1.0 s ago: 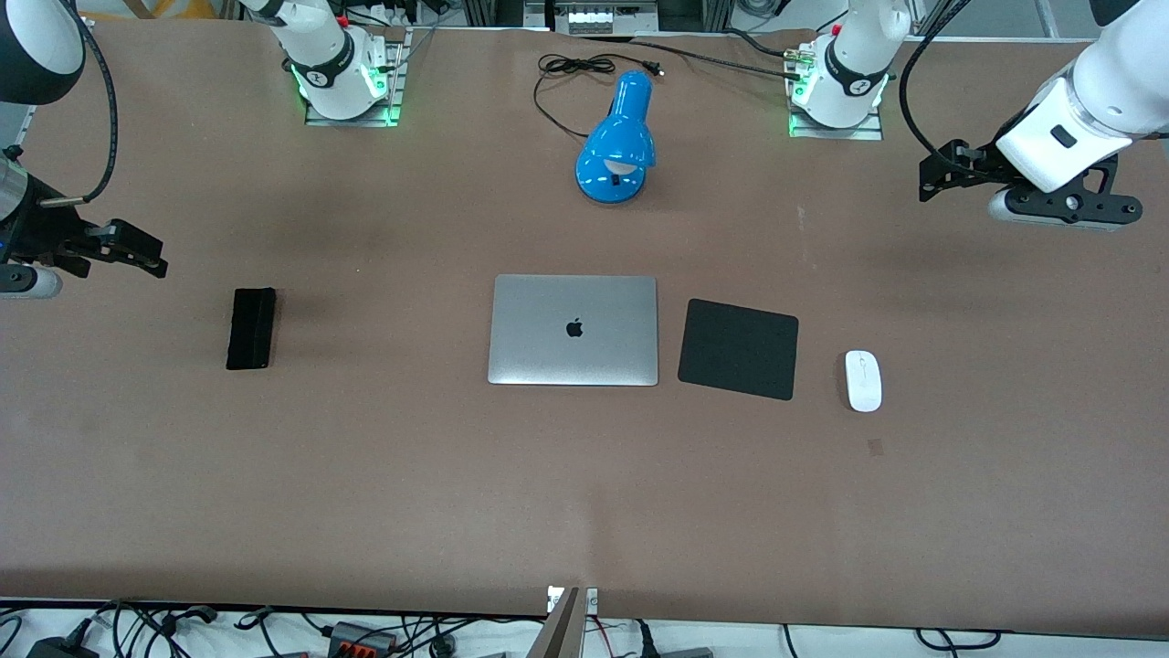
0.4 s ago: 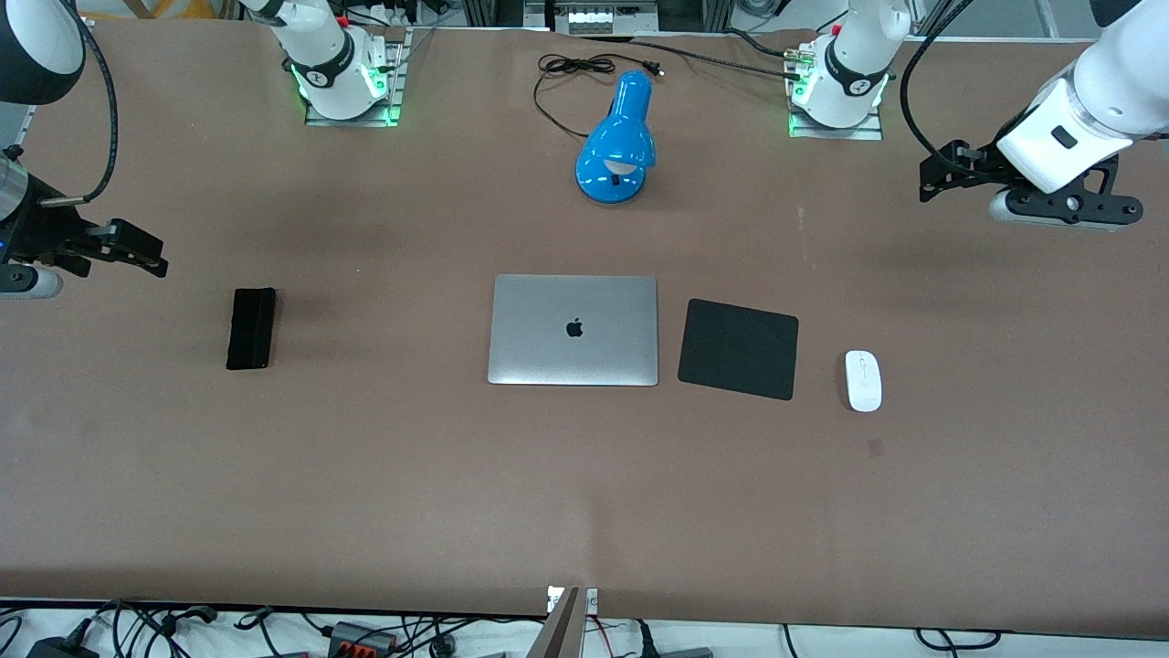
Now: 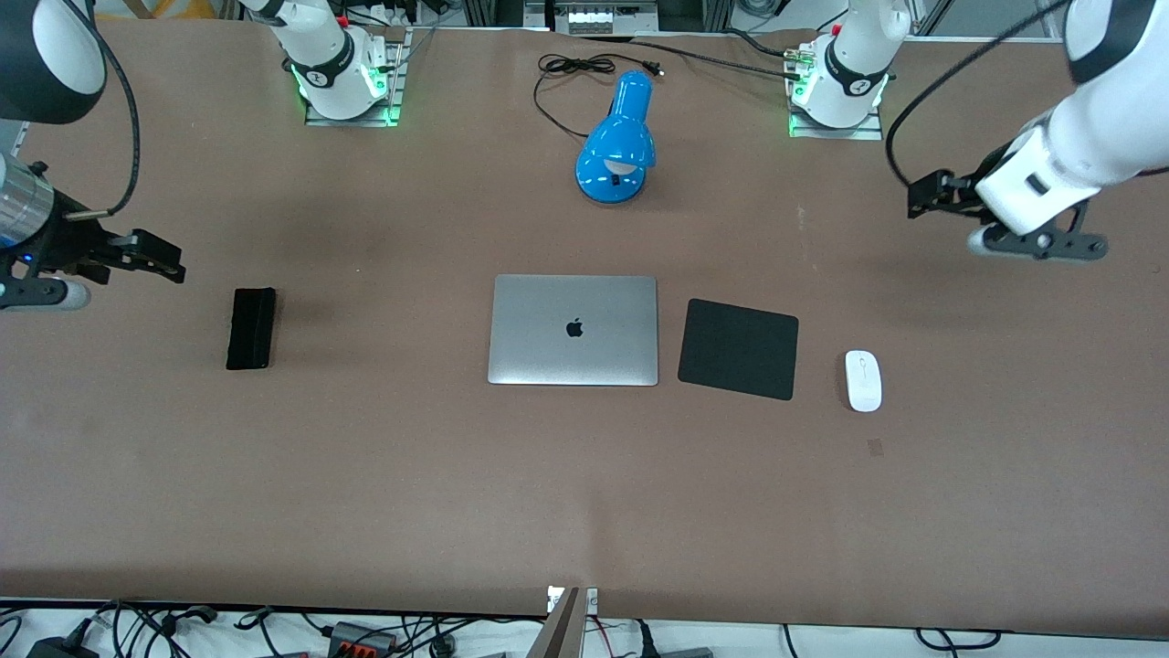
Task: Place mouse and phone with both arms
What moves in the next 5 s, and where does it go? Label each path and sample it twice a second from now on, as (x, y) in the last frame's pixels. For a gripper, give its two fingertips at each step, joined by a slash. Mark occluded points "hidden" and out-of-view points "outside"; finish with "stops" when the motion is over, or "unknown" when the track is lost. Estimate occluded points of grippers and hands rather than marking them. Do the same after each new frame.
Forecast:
black phone: (252, 327) (252, 327) (252, 327) (252, 327) (252, 327) (252, 327) (252, 327) (254, 330) (255, 333) (282, 334) (355, 333)
white computer mouse: (862, 380) (862, 380) (862, 380) (862, 380) (862, 380) (862, 380) (860, 379) (818, 364) (776, 349) (749, 343) (748, 350)
robot's left gripper: (911, 213)/(976, 219) (856, 285)/(910, 291) (831, 336)/(878, 339) (838, 361)/(886, 365) (835, 372)/(882, 375) (840, 381)/(887, 385) (846, 385)/(877, 387) (792, 349)/(824, 349) (742, 334)/(773, 336) (730, 355)/(764, 358) (759, 345)/(808, 347)
robot's right gripper: (110, 278)/(179, 277) (185, 301)/(248, 295) (219, 330)/(276, 325) (218, 340)/(266, 343) (226, 341)/(271, 345) (224, 332)/(269, 332) (226, 328)/(272, 328) (231, 324)/(276, 323) (235, 323)/(272, 323) (251, 339)/(289, 335) (364, 339)/(403, 337)

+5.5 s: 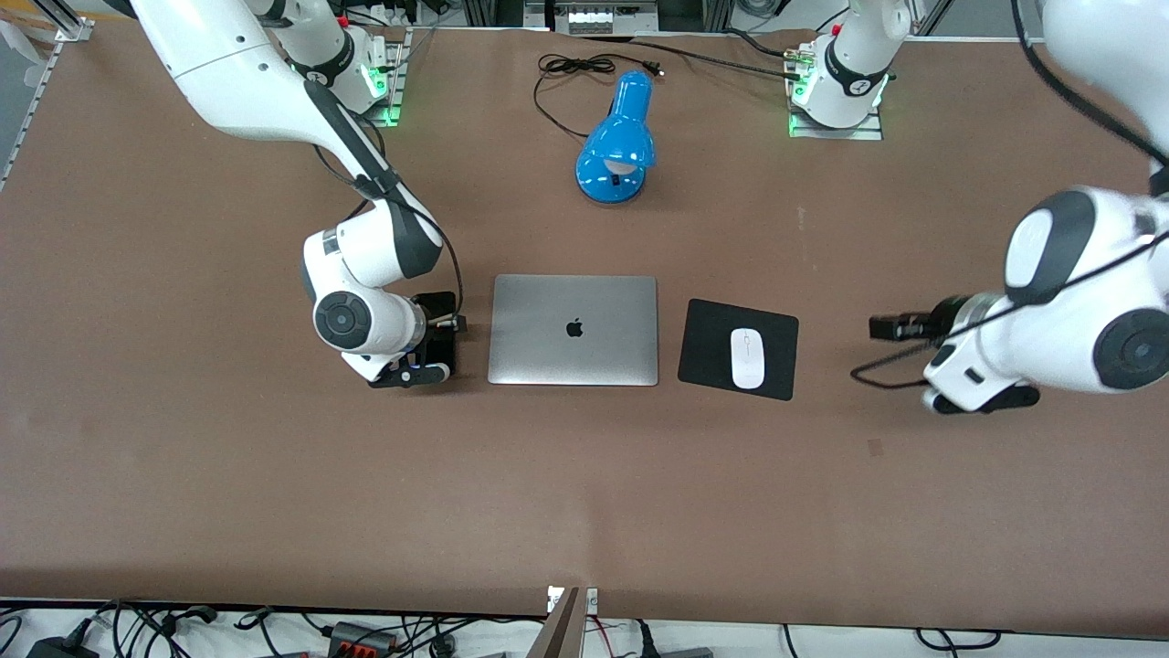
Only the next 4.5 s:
robot's left gripper: (873, 325)/(932, 319) (910, 244)/(979, 237) (920, 237)/(986, 229) (925, 234)/(992, 232) (927, 219)/(997, 218) (930, 206)/(1002, 207) stops
robot's right gripper: (415, 331)/(452, 327) (432, 320)/(469, 321) (431, 320)/(470, 319) (394, 331)/(445, 332) (267, 342)/(328, 352) (85, 341)/(155, 350) (30, 313)/(105, 318) (72, 257)/(142, 261) (75, 248)/(145, 251) (74, 248)/(145, 250)

